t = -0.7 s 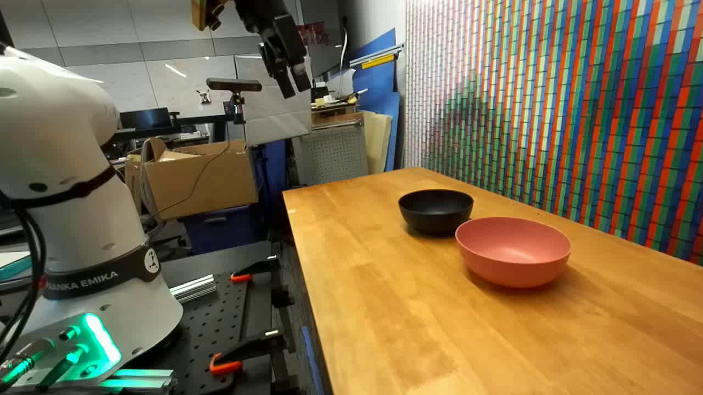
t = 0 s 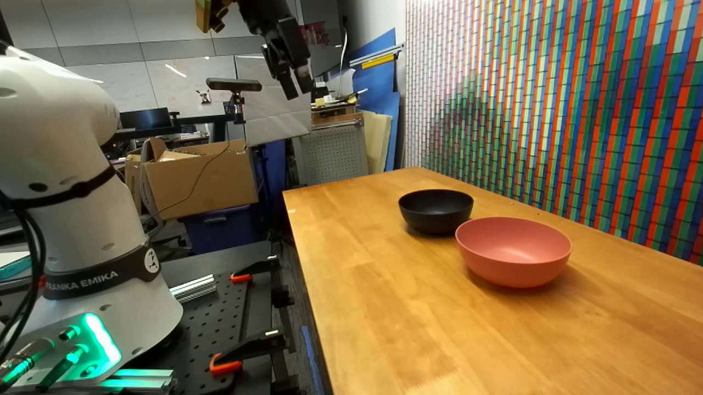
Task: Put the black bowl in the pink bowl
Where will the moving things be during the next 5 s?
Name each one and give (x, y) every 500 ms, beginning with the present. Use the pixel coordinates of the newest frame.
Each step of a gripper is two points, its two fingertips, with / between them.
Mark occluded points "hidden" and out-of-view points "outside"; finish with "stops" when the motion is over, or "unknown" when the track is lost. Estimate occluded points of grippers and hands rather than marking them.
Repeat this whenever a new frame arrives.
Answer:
black bowl: (436, 212) (436, 212) (436, 212) (436, 212) (436, 212) (436, 212) (437, 212) (452, 211) (483, 201) (521, 184) (536, 201)
gripper: (310, 91)/(295, 98) (354, 116)/(339, 114) (401, 151)/(390, 140) (423, 188)/(417, 174) (456, 211)/(451, 198) (468, 215)/(463, 203) (461, 228)/(458, 219) (467, 222)/(466, 220) (481, 206)/(481, 206) (522, 181)/(522, 180) (542, 200)/(542, 200)

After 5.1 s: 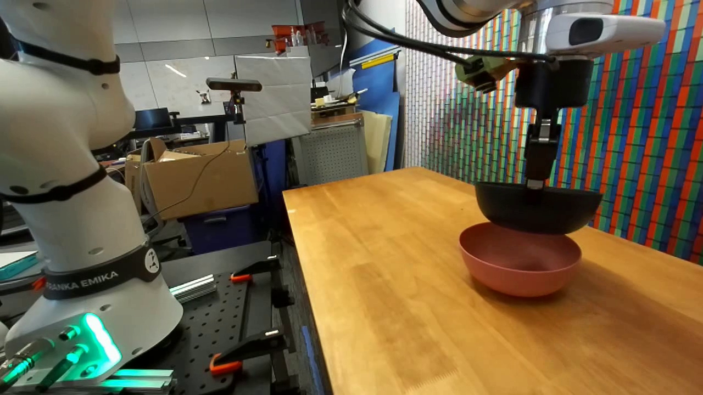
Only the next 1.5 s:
black bowl: (537, 207) (531, 222) (524, 237) (520, 247)
gripper: (533, 207)/(533, 206) (522, 228)/(522, 224) (518, 221)/(522, 204) (508, 136)/(499, 125)

